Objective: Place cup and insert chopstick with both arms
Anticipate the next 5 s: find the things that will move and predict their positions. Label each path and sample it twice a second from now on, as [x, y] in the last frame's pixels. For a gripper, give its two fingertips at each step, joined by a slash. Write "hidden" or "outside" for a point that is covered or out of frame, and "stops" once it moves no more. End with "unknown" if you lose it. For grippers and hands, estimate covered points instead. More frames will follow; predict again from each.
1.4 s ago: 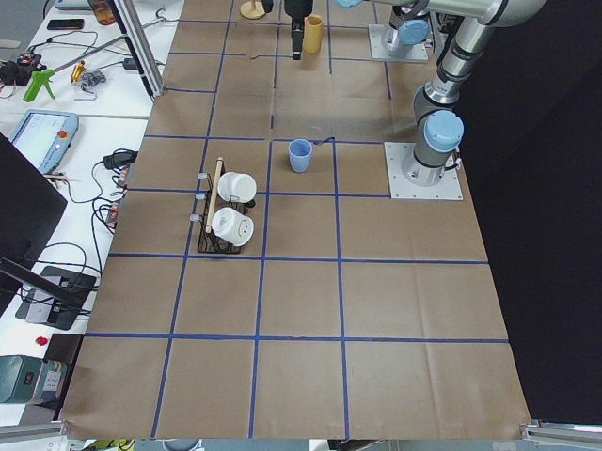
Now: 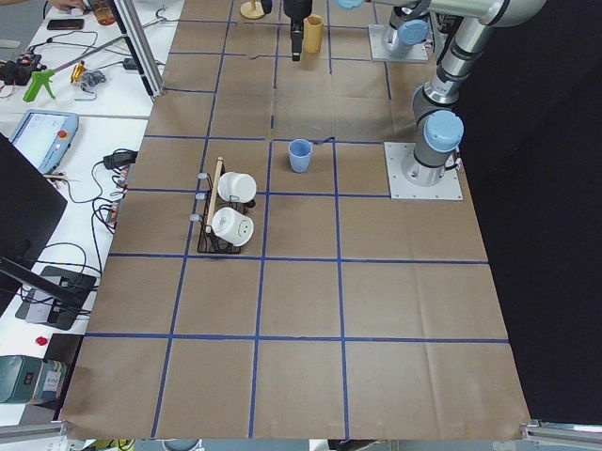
light blue cup: [300, 156] [300, 156] [300, 156] [299, 154] [296, 145] [293, 137] [285, 114] [272, 81] stops
right gripper: [295, 61]/[296, 55] [296, 93]/[297, 88] [297, 126]/[297, 120] [297, 146]/[297, 140] [294, 136]/[294, 132] [292, 126]/[292, 123] [284, 103]/[284, 100] [272, 70]/[272, 67] stops

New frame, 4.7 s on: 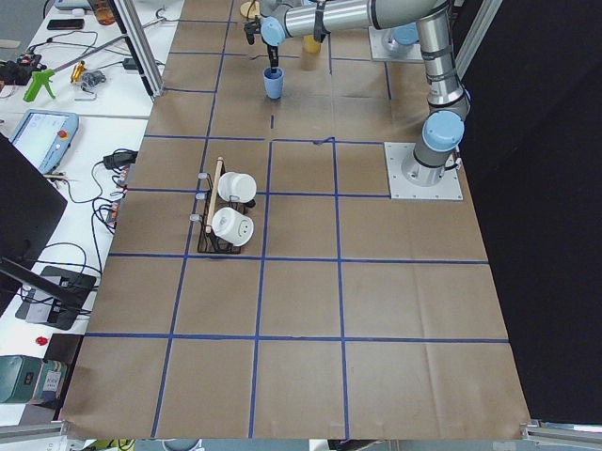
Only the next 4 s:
pink chopstick: hidden hidden hidden hidden [256, 48] [260, 55] [263, 65] [263, 70] [263, 70]
left gripper: outside outside outside outside [242, 25]/[243, 23] [246, 36]/[247, 34] [248, 48]/[249, 44] outside outside
right gripper: [274, 73]/[274, 70] [279, 68]/[279, 64] [284, 62]/[284, 57] [289, 60]/[289, 54] [294, 59]/[294, 54] stops

